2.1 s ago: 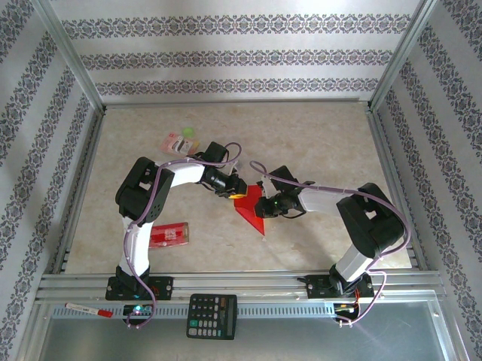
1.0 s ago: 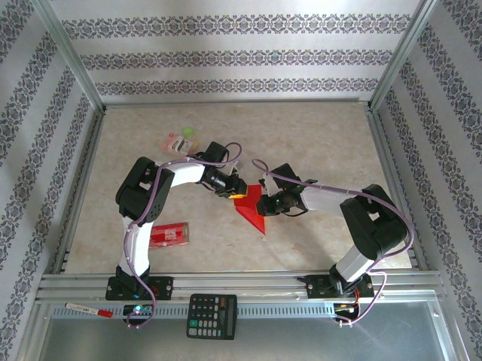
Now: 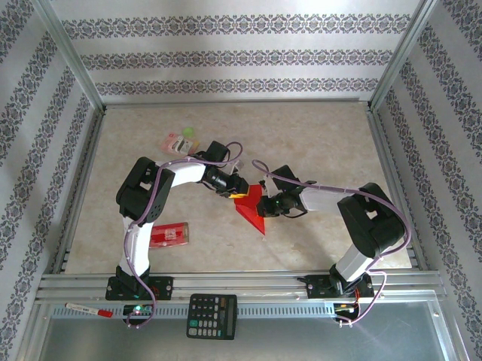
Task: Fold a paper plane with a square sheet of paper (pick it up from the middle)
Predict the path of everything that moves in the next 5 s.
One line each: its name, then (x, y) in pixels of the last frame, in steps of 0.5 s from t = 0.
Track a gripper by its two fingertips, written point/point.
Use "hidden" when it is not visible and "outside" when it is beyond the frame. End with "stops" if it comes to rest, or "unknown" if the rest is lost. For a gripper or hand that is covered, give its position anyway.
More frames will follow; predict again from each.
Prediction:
robot's left gripper: (243, 196)/(248, 195) (238, 192)/(243, 191) (250, 216)/(250, 216) (248, 221)/(248, 221) (256, 228)/(256, 228) (256, 230)/(256, 230) (256, 232)/(256, 232) (256, 232)/(257, 232) (241, 200)/(242, 199) (245, 191)/(246, 190) (244, 195)/(245, 194)

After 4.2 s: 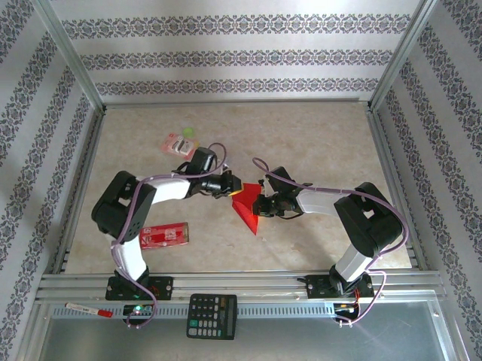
robot's left gripper: (242, 189)/(243, 189) (244, 194)/(245, 194) (244, 195)/(245, 194) (244, 195)/(245, 194) (243, 195)/(245, 194) (238, 185)/(240, 184) (248, 222)/(248, 222) (256, 230)/(256, 230) stops

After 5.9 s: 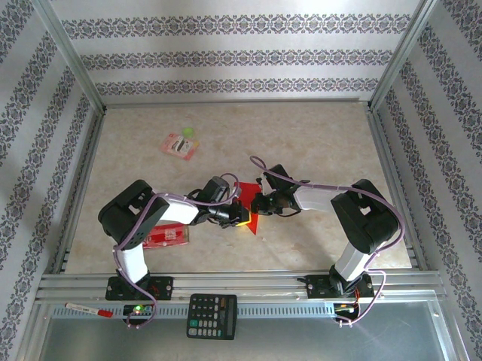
robot's left gripper: (250, 220)/(251, 220) (248, 221)/(250, 220) (246, 219)/(247, 218) (244, 212)/(245, 211) (243, 209)/(244, 208) (239, 208)/(241, 207) stops
robot's right gripper: (253, 211)/(253, 211) (253, 211)/(253, 211) (253, 211)/(253, 211) (253, 211)/(253, 211) (253, 211)/(253, 211) (253, 211)/(253, 211) (253, 211)/(253, 211) (253, 211)/(258, 211) (244, 218)/(246, 218) (245, 226)/(245, 226) (252, 234)/(252, 234)

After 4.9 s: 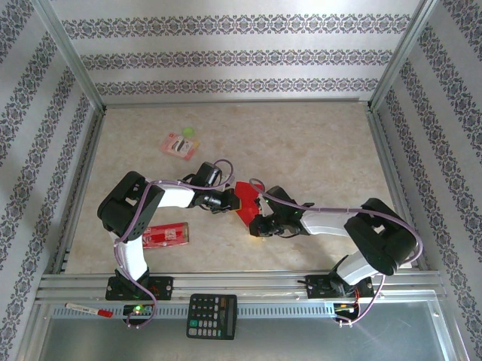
robot's left gripper: (240, 208)/(240, 208) (240, 208)/(240, 208) (240, 207)/(240, 207) (244, 211)/(244, 211) (246, 216)/(246, 216) (243, 208)/(243, 208) (230, 193)/(233, 192) (228, 200)/(234, 198) (230, 207)/(238, 204) stops
robot's right gripper: (250, 232)/(250, 232) (246, 223)/(246, 223) (248, 226)/(248, 226) (249, 226)/(249, 226) (249, 226)/(249, 226) (250, 225)/(250, 225) (254, 228)/(254, 228) (258, 215)/(265, 215) (262, 214)/(266, 214) (265, 214)/(265, 214) (260, 208)/(266, 209)

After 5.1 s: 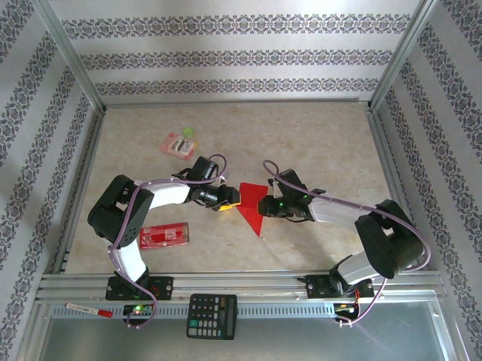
red folded paper: (252, 205) (252, 205) (253, 205) (253, 205) (253, 205) (254, 205) (252, 205) (244, 207) stops
robot's left gripper: (232, 206)/(240, 203) (232, 207)/(240, 204) (237, 209)/(244, 207) (238, 209)/(244, 206) (239, 209)/(245, 206) (242, 207)/(245, 205) (243, 204)/(243, 204) (234, 209)/(234, 209) stops
robot's right gripper: (260, 209)/(266, 210) (260, 211)/(261, 211) (261, 212)/(261, 212) (261, 212)/(261, 212) (261, 212)/(261, 212) (262, 212)/(262, 212) (259, 209)/(263, 209) (244, 215)/(252, 210) (239, 223)/(248, 217) (241, 219)/(248, 215) (243, 218)/(249, 215)

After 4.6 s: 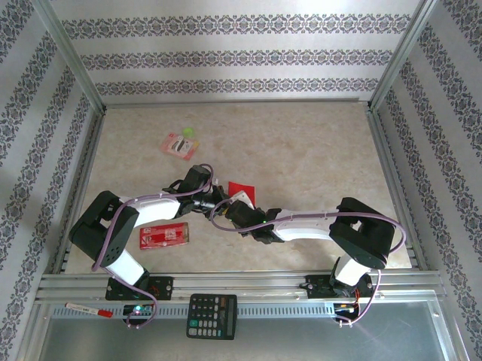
robot's left gripper: (235, 207)/(235, 207) (235, 207)/(235, 207) (236, 206)/(236, 206) (236, 207)/(236, 207) (236, 209)/(236, 209) (237, 208)/(237, 208) (238, 208)/(238, 208) (229, 207)/(236, 202) (227, 205)/(234, 200) (233, 208)/(242, 202) (233, 202)/(242, 195)
robot's right gripper: (241, 219)/(248, 215) (243, 218)/(248, 215) (244, 217)/(250, 214) (245, 218)/(249, 216) (247, 219)/(252, 215) (248, 217)/(251, 214) (249, 216)/(251, 215) (255, 219)/(256, 218) stops

